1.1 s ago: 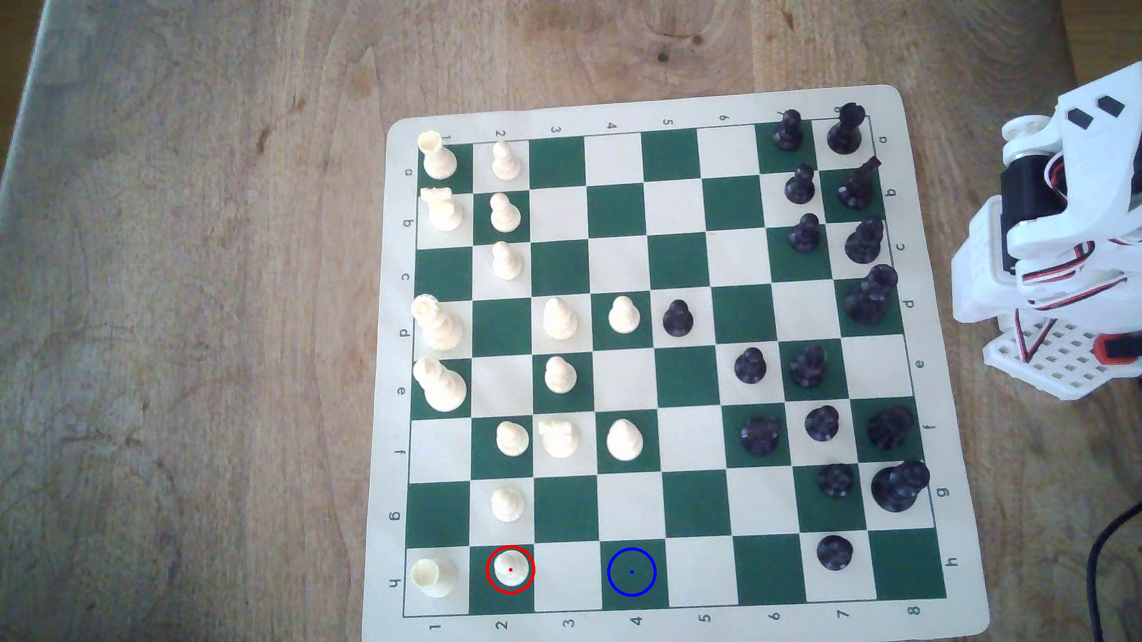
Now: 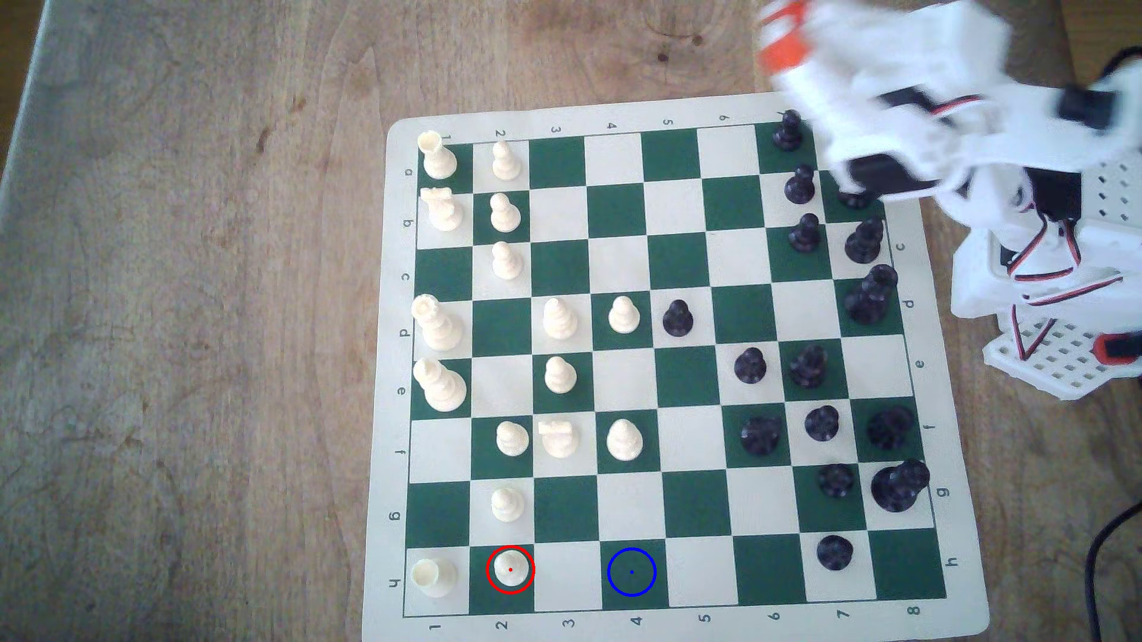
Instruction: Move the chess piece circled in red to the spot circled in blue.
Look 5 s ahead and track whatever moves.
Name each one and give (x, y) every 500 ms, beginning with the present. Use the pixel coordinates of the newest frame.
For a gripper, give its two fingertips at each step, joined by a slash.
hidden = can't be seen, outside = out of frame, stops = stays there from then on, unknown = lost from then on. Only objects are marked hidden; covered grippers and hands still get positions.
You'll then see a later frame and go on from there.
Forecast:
white pawn: (512, 567) (512, 567) (512, 567) (512, 567) (512, 567) (512, 567) (512, 567) hidden hidden (608, 576) (625, 585)
gripper: (759, 20)/(759, 21) (637, 231)/(638, 232) (535, 433)/(544, 457) (495, 518)/(507, 544) (497, 545)/(509, 569) (491, 553)/(502, 574) (488, 565)/(499, 585) (492, 567)/(498, 578) (517, 568)/(524, 579) (601, 574)/(609, 585) (605, 587)/(612, 597)

